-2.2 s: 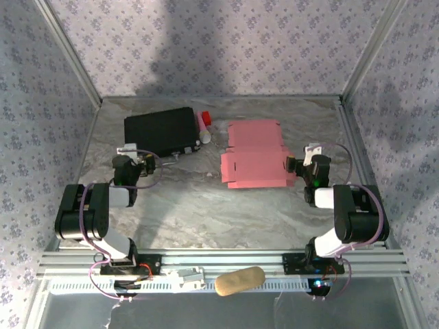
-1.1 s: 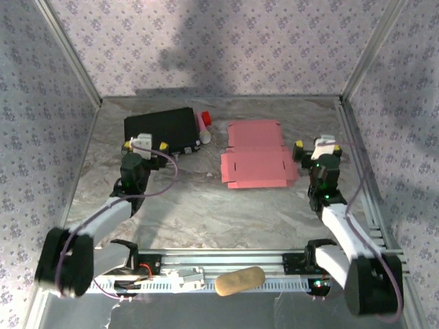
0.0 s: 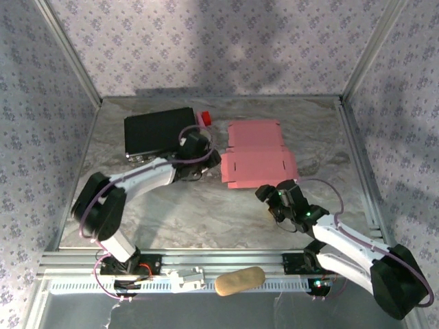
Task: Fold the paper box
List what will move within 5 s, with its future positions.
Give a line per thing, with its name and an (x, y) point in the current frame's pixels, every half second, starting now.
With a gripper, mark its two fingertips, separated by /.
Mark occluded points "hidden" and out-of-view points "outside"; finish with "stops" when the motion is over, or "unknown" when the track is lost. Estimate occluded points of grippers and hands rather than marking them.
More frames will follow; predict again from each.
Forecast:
pink paper box: (257, 156) (257, 156) (258, 155) (258, 150) (260, 144) (273, 143) (286, 141) (278, 142) (265, 144) (257, 149) (255, 154)
robot's left gripper: (208, 165)/(217, 159) (223, 151)/(232, 148) (222, 154)/(231, 151) (223, 155)/(232, 152) (221, 148)/(232, 144) (216, 157)/(232, 162) (230, 156)/(245, 169) (247, 144)/(252, 149) (241, 141)/(242, 141) (222, 145)/(222, 146) (224, 147)/(225, 147)
robot's right gripper: (258, 193)/(268, 206) (263, 184)/(268, 199) (264, 176)/(267, 190) (264, 171)/(265, 180) (266, 161)/(266, 161) (282, 136)/(282, 136) (284, 139)/(284, 140) (284, 140)/(284, 140) (296, 118)/(299, 134) (272, 120)/(276, 137) (254, 116)/(257, 128)

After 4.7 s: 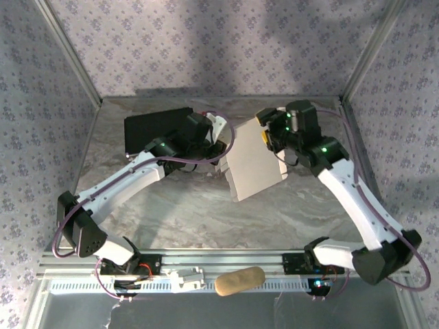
pink paper box: (255, 154) (254, 155) (254, 158) (253, 161) (252, 164) (252, 161) (254, 149) (257, 137) (259, 130) stops
robot's left gripper: (223, 146)/(223, 147) (225, 147)/(225, 148) (224, 150)/(225, 150) (223, 149)/(223, 150) (212, 132)/(220, 135) (223, 141)/(231, 140) (221, 118)/(230, 118) (230, 121)/(239, 122) (237, 129)/(245, 130) (237, 136)/(246, 138) (236, 136)/(245, 138)
robot's right gripper: (258, 117)/(263, 132) (254, 118)/(256, 124) (255, 120)/(256, 125) (255, 124)/(255, 124) (258, 130)/(258, 130) (258, 130)/(258, 130) (269, 109)/(269, 109) (271, 110)/(271, 110) (272, 112)/(272, 112) (272, 115)/(272, 116) (271, 116)/(271, 116)

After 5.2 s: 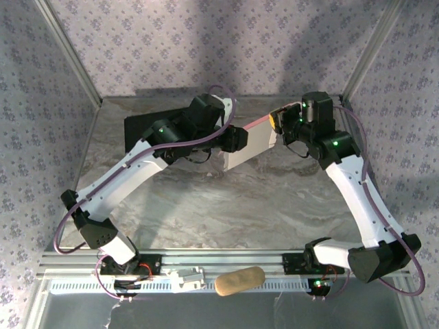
robot's left gripper: (236, 136)/(245, 138) (241, 136)/(250, 137) (232, 134)/(243, 134) (231, 133)/(242, 133) (236, 137)/(247, 138) (239, 134)/(248, 134) (237, 130)/(250, 128) (194, 132)/(197, 130) (219, 138)/(219, 137) (220, 134)/(221, 133) (215, 133)/(215, 130)
robot's right gripper: (271, 116)/(271, 117) (269, 118)/(269, 118) (270, 119)/(270, 119) (270, 119)/(270, 119) (270, 119)/(270, 119) (267, 123)/(267, 123) (269, 124)/(269, 124) (280, 126)/(280, 126) (284, 128)/(284, 128) stops

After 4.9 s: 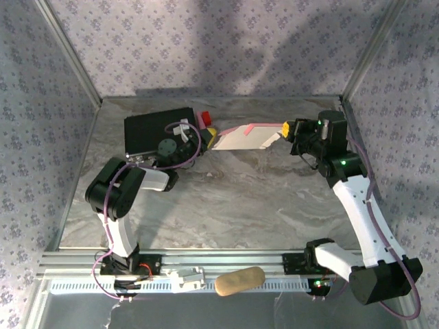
pink paper box: (255, 135) (256, 135) (259, 134) (263, 134) (259, 132) (267, 136) (281, 146) (278, 148) (275, 148) (266, 146) (244, 141)
robot's left gripper: (214, 133)/(215, 131) (224, 132)/(224, 130) (226, 137)/(227, 136) (229, 146)/(231, 144) (230, 150)/(233, 149) (213, 152)/(217, 154) (230, 152)/(239, 160) (242, 148)/(250, 159) (249, 142)/(254, 148) (237, 130)/(238, 130) (219, 129)/(219, 129)
robot's right gripper: (284, 126)/(284, 126) (284, 126)/(284, 126) (286, 122)/(286, 122) (286, 121)/(286, 121) (285, 120)/(285, 120) (287, 127)/(287, 127) (300, 131)/(300, 131) (296, 133)/(296, 134) (293, 133)/(293, 133) (291, 105)/(298, 124) (226, 172)/(245, 164)

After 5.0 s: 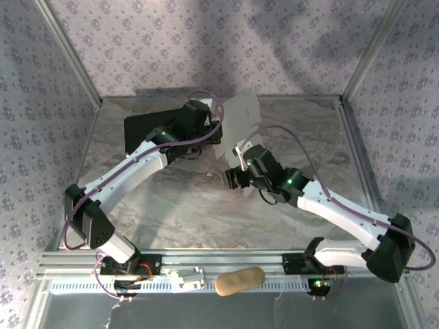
pink paper box: (242, 141) (242, 142) (242, 143) (244, 144) (245, 143) (245, 143) (247, 148) (252, 163) (254, 171) (256, 171) (258, 171)
robot's left gripper: (219, 130)/(219, 130) (219, 132)/(219, 132) (219, 132)/(219, 132) (220, 132)/(220, 132) (221, 131)/(221, 131) (222, 132)/(222, 132) (224, 138)/(224, 138) (227, 146)/(227, 146) (227, 154)/(227, 154) stops
robot's right gripper: (225, 173)/(244, 164) (224, 155)/(236, 148) (221, 168)/(237, 159) (227, 160)/(237, 155) (231, 158)/(237, 155) (229, 159)/(239, 155) (241, 154)/(253, 152) (261, 129)/(269, 142) (255, 132)/(260, 147) (253, 133)/(254, 139) (254, 138)/(254, 138)

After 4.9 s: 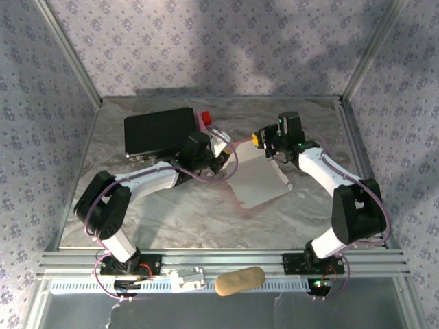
pink paper box: (257, 169) (263, 174) (269, 178) (270, 178) (271, 172) (270, 167) (267, 163) (265, 159) stops
robot's left gripper: (228, 153)/(228, 153) (209, 156)/(216, 158) (222, 166)/(222, 166) (231, 167)/(231, 168) (233, 165)/(235, 167) (236, 165)/(239, 168) (237, 162)/(240, 165) (233, 157)/(235, 159) (233, 154)/(237, 157) (231, 149)/(238, 154) (234, 150)/(236, 151)
robot's right gripper: (253, 137)/(253, 138) (259, 143)/(259, 143) (261, 147)/(261, 147) (263, 144)/(263, 144) (263, 140)/(263, 140) (261, 137)/(261, 138) (260, 138)/(260, 138) (258, 136)/(258, 136) stops

